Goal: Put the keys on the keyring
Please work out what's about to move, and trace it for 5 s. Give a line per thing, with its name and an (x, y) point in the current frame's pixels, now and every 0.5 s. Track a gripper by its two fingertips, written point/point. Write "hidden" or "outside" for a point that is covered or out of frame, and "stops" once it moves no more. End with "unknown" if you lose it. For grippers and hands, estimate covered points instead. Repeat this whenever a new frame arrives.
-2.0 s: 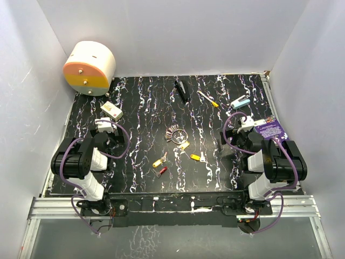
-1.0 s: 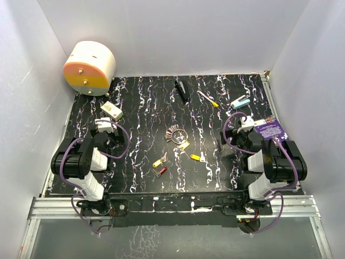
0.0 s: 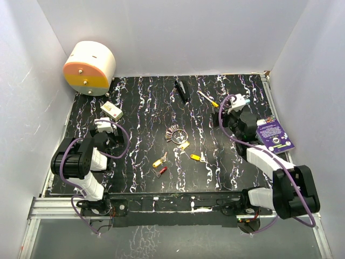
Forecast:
key with yellow tag: (183, 146) (183, 146) (183, 146) (183, 146) (183, 146) (183, 146) (184, 146) (185, 146) (185, 145) (185, 145) (186, 127)
robot's left gripper: (103, 132)/(120, 131) (115, 115)/(128, 117) (155, 96)/(163, 106) (185, 124)/(188, 136) (187, 131)/(187, 141) (187, 134)/(187, 143) (189, 136)/(189, 143) (191, 139)/(190, 144) (190, 142)/(190, 142) (190, 142)/(190, 142) (193, 126)/(193, 126)
robot's right gripper: (213, 112)/(227, 108) (203, 128)/(213, 127) (204, 135)/(214, 134) (207, 138)/(216, 138) (211, 141)/(217, 142) (210, 141)/(215, 142) (209, 141)/(215, 141) (210, 142)/(214, 142) (210, 144)/(214, 144) (210, 145)/(214, 145) (208, 145)/(212, 145)

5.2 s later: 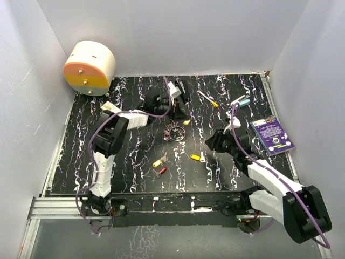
key with yellow tag: (187, 121) (170, 115) (159, 111) (154, 107) (141, 103) (137, 101) (136, 101) (135, 100) (134, 100) (133, 99) (135, 96)
robot's left gripper: (190, 119)/(190, 119) (171, 108)/(171, 108) (163, 116)/(163, 116) (154, 109)/(154, 109) (142, 105)/(142, 105) (138, 103)/(138, 103) (137, 103)/(137, 103) (136, 102)/(136, 102) (135, 102)/(135, 102) (134, 103)/(134, 103) (133, 97)/(133, 97)
robot's right gripper: (206, 141)/(211, 141) (201, 131)/(205, 131) (192, 126)/(196, 125) (186, 121)/(189, 121) (174, 118)/(178, 118) (176, 122)/(180, 122) (176, 124)/(181, 124) (172, 123)/(177, 123) (172, 124)/(177, 123) (171, 125)/(171, 125) (174, 121)/(175, 121)

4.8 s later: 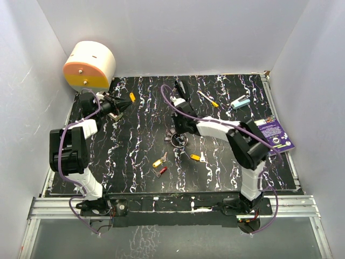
large metal keyring with clips: (176, 139) (173, 124) (163, 121) (155, 121) (153, 114) (154, 113) (154, 115) (152, 114) (151, 114) (158, 118) (176, 121)
key with yellow tag: (132, 98) (141, 94) (145, 100) (145, 100) (145, 100) (146, 100) (145, 100) (144, 99) (145, 99) (155, 106) (176, 110)
robot's left gripper: (133, 100)/(133, 100) (141, 97)/(141, 97) (146, 102)/(146, 102) (146, 101)/(146, 101) (147, 103)/(147, 103) (148, 103)/(148, 103) (148, 103)/(148, 103) (147, 101)/(147, 101) (147, 100)/(147, 100) (149, 105)/(149, 101) (150, 108)/(150, 103)
robot's right gripper: (176, 129)/(177, 129) (169, 117)/(169, 116) (158, 116)/(158, 116) (152, 111)/(152, 111) (150, 105)/(150, 105) (148, 103)/(149, 102) (148, 104)/(149, 104) (147, 104)/(148, 104) (147, 105)/(147, 105) (150, 111)/(150, 111) (174, 108)/(175, 108)

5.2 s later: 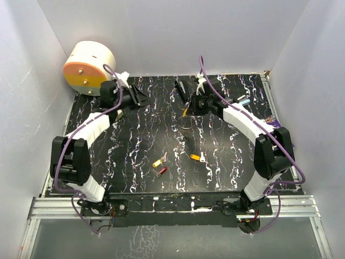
large metal keyring with clips: (185, 122) (194, 123) (201, 133) (202, 134) (202, 134) (202, 134) (201, 134) (201, 133) (199, 134) stops
key with yellow tag: (185, 112) (193, 113) (202, 133) (204, 136) (205, 136) (205, 136) (205, 136) (204, 136) (202, 137) stops
robot's left gripper: (153, 102)/(154, 101) (165, 130)/(167, 131) (164, 131)/(166, 132) (164, 131)/(166, 132) (161, 132)/(163, 133) (159, 133)/(161, 135) stops
robot's right gripper: (186, 113)/(187, 113) (195, 112)/(195, 112) (207, 122)/(207, 122) (209, 111)/(209, 111) (194, 130)/(199, 129) (192, 128)/(196, 127) (186, 133)/(189, 131) (186, 132)/(189, 129) (186, 129)/(189, 127) stops

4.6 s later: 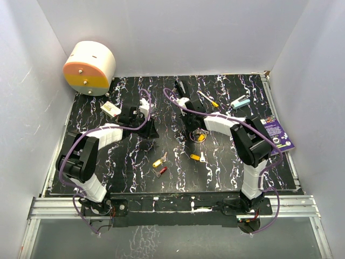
large metal keyring with clips: (198, 134) (200, 137) (206, 149) (202, 150) (186, 145) (181, 144) (177, 145) (174, 145) (173, 145) (178, 143) (196, 139)
key with yellow tag: (201, 137) (202, 138) (207, 150) (199, 151) (179, 148) (180, 152) (180, 150) (180, 148) (179, 146) (184, 145) (200, 143)
robot's left gripper: (157, 135)/(159, 136) (157, 135)/(159, 136) (158, 137)/(160, 138) (158, 138)/(160, 139) (153, 126)/(155, 127) (147, 124)/(149, 125) (147, 124)/(149, 125) (128, 118)/(130, 118) (117, 115)/(120, 114) stops
robot's right gripper: (187, 128)/(188, 127) (189, 128)/(190, 127) (198, 136)/(199, 136) (202, 138)/(203, 138) (173, 128)/(174, 128) (180, 131)/(181, 131) (193, 122)/(199, 122) (161, 137)/(167, 134) (163, 141)/(165, 140) (169, 137)/(170, 137) (199, 126)/(200, 127)

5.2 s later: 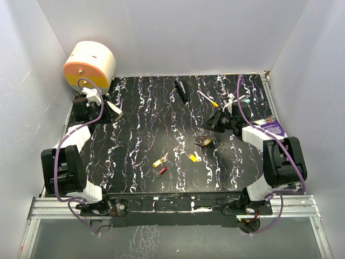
robot's left gripper: (116, 115)/(119, 115) (116, 115)/(118, 115) (119, 117)/(122, 117) (142, 126)/(145, 127) (153, 135)/(155, 137) (153, 133)/(156, 135) (153, 133)/(156, 135) (153, 133)/(157, 137) (177, 142)/(181, 148) (184, 148)/(188, 156) (194, 147)/(198, 157)
robot's right gripper: (203, 126)/(203, 126) (212, 131)/(216, 133) (204, 129)/(210, 129) (202, 124)/(205, 123) (199, 126)/(202, 126) (197, 125)/(200, 124) (197, 126)/(200, 125) stops

